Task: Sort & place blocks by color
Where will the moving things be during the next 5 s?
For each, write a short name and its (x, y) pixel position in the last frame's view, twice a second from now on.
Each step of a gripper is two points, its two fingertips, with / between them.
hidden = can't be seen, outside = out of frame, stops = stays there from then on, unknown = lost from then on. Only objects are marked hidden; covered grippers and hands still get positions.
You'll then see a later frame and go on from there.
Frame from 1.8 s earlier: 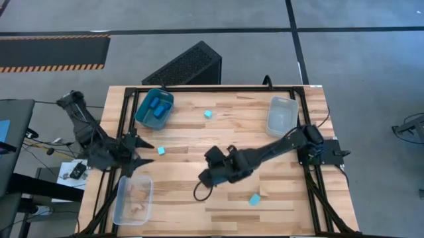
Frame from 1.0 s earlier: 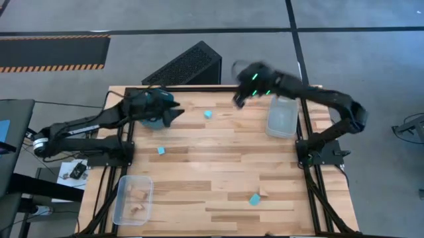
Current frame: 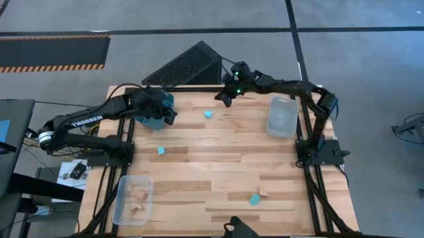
natural wooden block: (264, 192) (264, 192) (264, 192) (264, 192) (264, 192) hidden (249, 165) (240, 153) (230, 144) (225, 143) (222, 141)
robot's left gripper: (169, 109)/(176, 114) (168, 111)/(176, 115) (200, 108)/(203, 115) (206, 143)/(206, 151) (214, 157)/(214, 165) (219, 150)/(220, 158) (220, 142)/(221, 150) (225, 137)/(225, 148) (228, 137)/(225, 152) (229, 132)/(227, 147) (229, 134)/(228, 145)
robot's right gripper: (214, 99)/(215, 97) (229, 98)/(230, 96) (242, 130)/(243, 128) (252, 167)/(254, 164) (268, 195)/(272, 190) (263, 197)/(266, 191) (257, 185)/(258, 185) (240, 159)/(240, 159) (232, 153)/(232, 152) (228, 151)/(228, 151) (225, 149)/(225, 148)

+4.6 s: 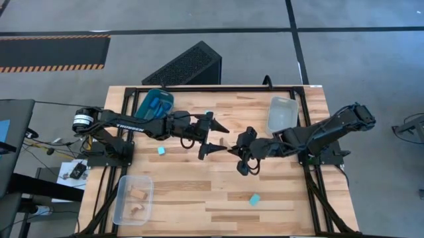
natural wooden block: (224, 143) (221, 140) (213, 138) (205, 137) (197, 135) hidden hidden hidden hidden (128, 201) (128, 201)
robot's left gripper: (229, 132)/(227, 148) (229, 135)/(228, 145) (229, 136)/(228, 144) (228, 136)/(227, 143) (205, 132)/(205, 138) (170, 150)/(172, 155) (146, 176)/(147, 181) (136, 186)/(137, 196) (140, 184)/(142, 195) (157, 164)/(161, 173) (167, 143)/(173, 150)
robot's right gripper: (228, 151)/(228, 151) (225, 149)/(225, 148) (225, 148)/(225, 148) (225, 149)/(226, 146) (227, 140)/(228, 137) (227, 132)/(229, 130) (223, 144)/(225, 142) (214, 162)/(216, 160) (216, 167)/(217, 165) (213, 155)/(214, 152) (241, 138)/(243, 136)

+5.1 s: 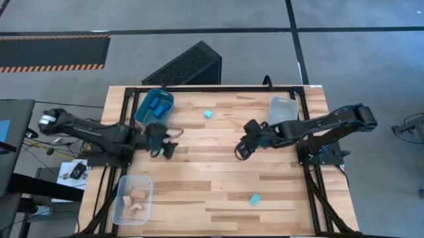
light blue cube: (161, 150) hidden hidden hidden hidden (209, 118) (211, 116) (213, 115) (215, 114) (216, 113) (225, 109)
robot's left gripper: (171, 137)/(178, 144) (171, 143)/(177, 149) (158, 145)/(163, 154) (159, 149)/(161, 154) (180, 132)/(182, 138) (209, 115)/(210, 122) (214, 111)/(215, 118) (216, 112)/(216, 119) (217, 111)/(218, 118) (219, 111)/(219, 118) (214, 108)/(216, 115)
robot's right gripper: (240, 139)/(242, 137) (247, 132)/(249, 130) (236, 123)/(237, 121) (233, 124)/(234, 123) (223, 120)/(223, 119) (212, 119)/(213, 120) (213, 114)/(214, 115) (215, 116)/(215, 116) (215, 115)/(215, 116) (214, 116)/(213, 116) (215, 110)/(215, 111)

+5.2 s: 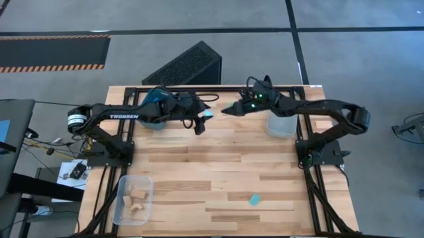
light blue cube: (231, 106) (234, 98) (225, 99) stops
light blue cube: (208, 114) (208, 114) (208, 114) (208, 114) (207, 113) (219, 108) (229, 104) (230, 102) hidden hidden hidden
robot's left gripper: (210, 107)/(213, 115) (209, 102)/(211, 110) (209, 106)/(210, 114) (208, 108)/(211, 114) (206, 110)/(208, 114) (216, 105)/(217, 109) (231, 99)/(231, 104) (232, 96)/(232, 101) (229, 91)/(231, 98) (228, 86)/(230, 94) (225, 91)/(225, 99)
robot's right gripper: (221, 111)/(222, 110) (246, 106)/(247, 106) (251, 115)/(253, 114) (247, 110)/(249, 110) (248, 108)/(250, 108) (237, 106)/(240, 107) (226, 103)/(230, 105) (229, 100)/(231, 100) (268, 106)/(272, 107) (276, 114)/(284, 114) (273, 114)/(280, 113)

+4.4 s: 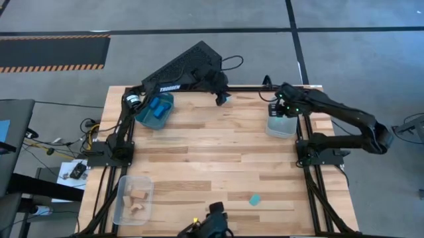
robot's left gripper: (228, 88)/(230, 95) (225, 88)/(226, 95) (225, 90)/(225, 96) (224, 93)/(223, 98) (220, 94)/(221, 97) (217, 76)/(217, 76) (206, 67)/(206, 67) (205, 67)/(205, 67) (207, 74)/(208, 76) (218, 79)/(221, 84) (220, 80)/(222, 83)
robot's right gripper: (276, 113)/(284, 114) (273, 113)/(281, 113) (271, 116)/(278, 116) (270, 118)/(278, 117) (261, 108)/(267, 108) (234, 97)/(234, 97) (221, 95)/(222, 95) (226, 102)/(226, 102) (229, 106)/(229, 106) (233, 94)/(233, 94) (237, 96)/(237, 96)

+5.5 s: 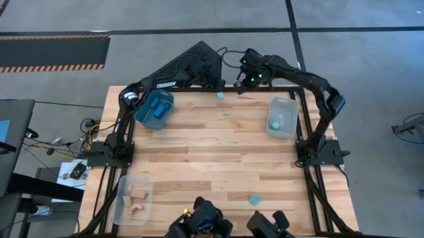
light blue cube: (221, 96) (221, 96) (221, 96) (220, 96) (219, 95) (200, 127) (188, 149) stops
robot's left gripper: (222, 83)/(222, 83) (215, 74)/(215, 74) (205, 80)/(205, 80) (197, 89)/(197, 89) (198, 90)/(198, 90) (196, 88)/(197, 89) (193, 95)/(196, 97) (191, 105)/(193, 108) (196, 121)/(197, 125) (192, 137)/(192, 141) (190, 134)/(191, 142)
robot's right gripper: (244, 89)/(244, 88) (233, 90)/(233, 90) (230, 99)/(230, 99) (225, 98)/(225, 98) (222, 88)/(222, 88) (218, 102)/(218, 102) (222, 91)/(222, 91) (234, 88)/(234, 88) (234, 95)/(234, 95) (238, 112)/(238, 112) (232, 97)/(232, 97)

